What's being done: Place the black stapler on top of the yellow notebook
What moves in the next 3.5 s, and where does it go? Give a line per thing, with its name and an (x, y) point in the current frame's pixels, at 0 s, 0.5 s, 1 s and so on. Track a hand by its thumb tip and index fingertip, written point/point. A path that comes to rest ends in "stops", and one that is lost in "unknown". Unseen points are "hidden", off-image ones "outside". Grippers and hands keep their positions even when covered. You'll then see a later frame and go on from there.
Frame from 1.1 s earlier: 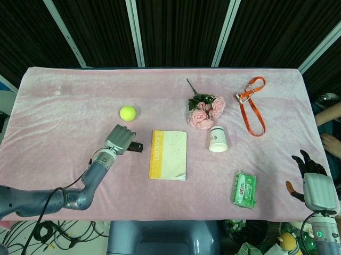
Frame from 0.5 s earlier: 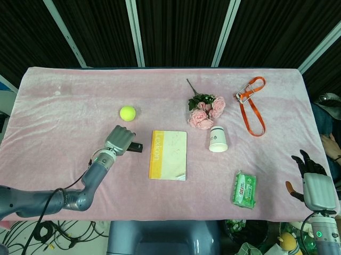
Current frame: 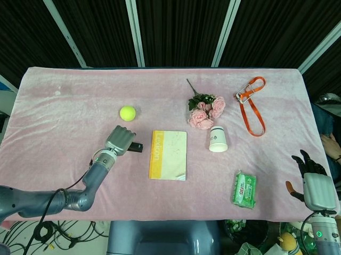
black stapler: (128, 146) (128, 145) (143, 139) (161, 142) (167, 146) stops
left robot hand: (127, 149)/(135, 136) (127, 148)/(135, 135) (140, 143)/(149, 129) (158, 146)/(168, 131) (165, 150)/(176, 136) (165, 151)/(177, 134) (158, 153)/(172, 130) (113, 157)/(122, 132)

